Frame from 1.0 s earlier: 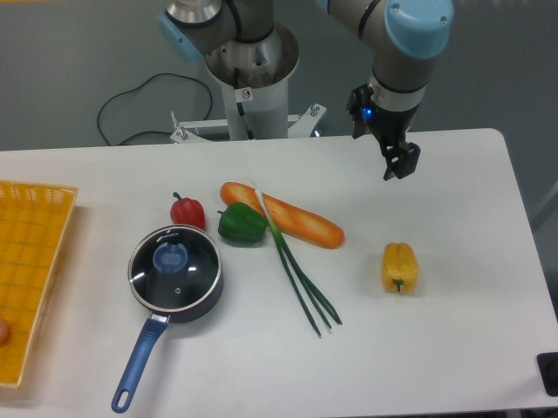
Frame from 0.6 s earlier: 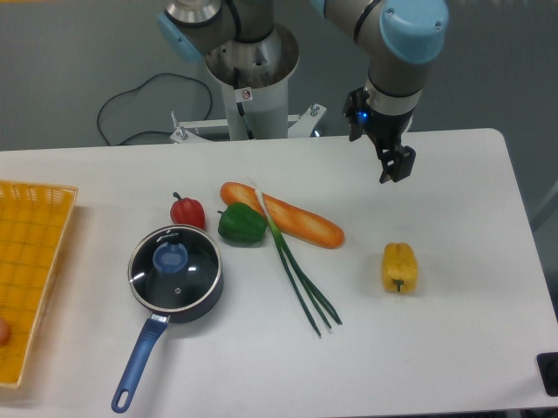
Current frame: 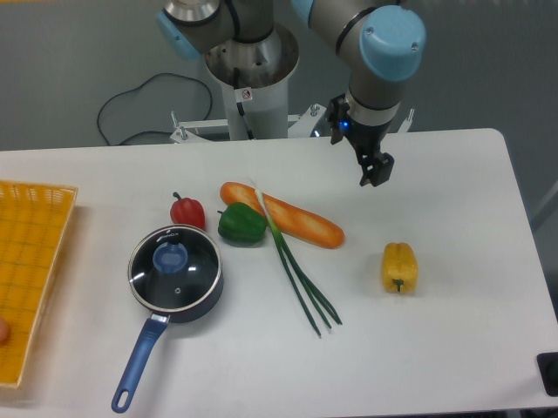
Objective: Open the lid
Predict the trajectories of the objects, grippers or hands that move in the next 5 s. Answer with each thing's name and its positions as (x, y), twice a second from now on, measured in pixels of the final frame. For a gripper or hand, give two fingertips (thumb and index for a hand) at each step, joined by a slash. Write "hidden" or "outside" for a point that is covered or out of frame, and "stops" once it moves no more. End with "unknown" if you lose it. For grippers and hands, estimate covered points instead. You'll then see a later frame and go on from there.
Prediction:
yellow bell pepper: (399, 267) (399, 267) (399, 267) (399, 267) (372, 248) (361, 239) stops
human hand: outside outside outside (350, 360)/(379, 346) (394, 286)/(405, 267) outside outside outside outside outside outside
gripper: (363, 182)/(336, 143) (339, 183)/(306, 149) (299, 191)/(260, 162) (255, 204)/(209, 184) (240, 224)/(192, 209) (237, 229)/(187, 216) (230, 237)/(181, 223) (222, 243)/(174, 230) (219, 248)/(171, 237) (216, 256)/(168, 246) (205, 262)/(158, 252)

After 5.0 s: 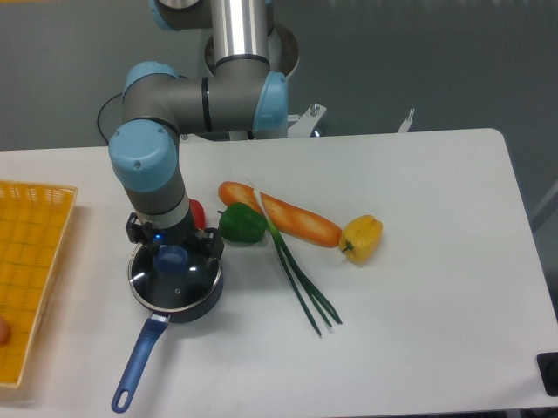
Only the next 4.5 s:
glass lid with blue knob: (174, 267) (174, 267) (174, 267) (174, 267) (174, 267) (174, 268) (173, 270) (178, 273) (204, 272) (242, 267)
gripper: (205, 262)/(158, 252) (201, 265)/(154, 255) (196, 263)/(150, 252) (193, 264)/(147, 254) (188, 266)/(150, 258) (187, 266)/(152, 258) (182, 268)/(155, 262) (184, 273)/(158, 263) (210, 271)/(185, 258) (258, 266)/(234, 250)

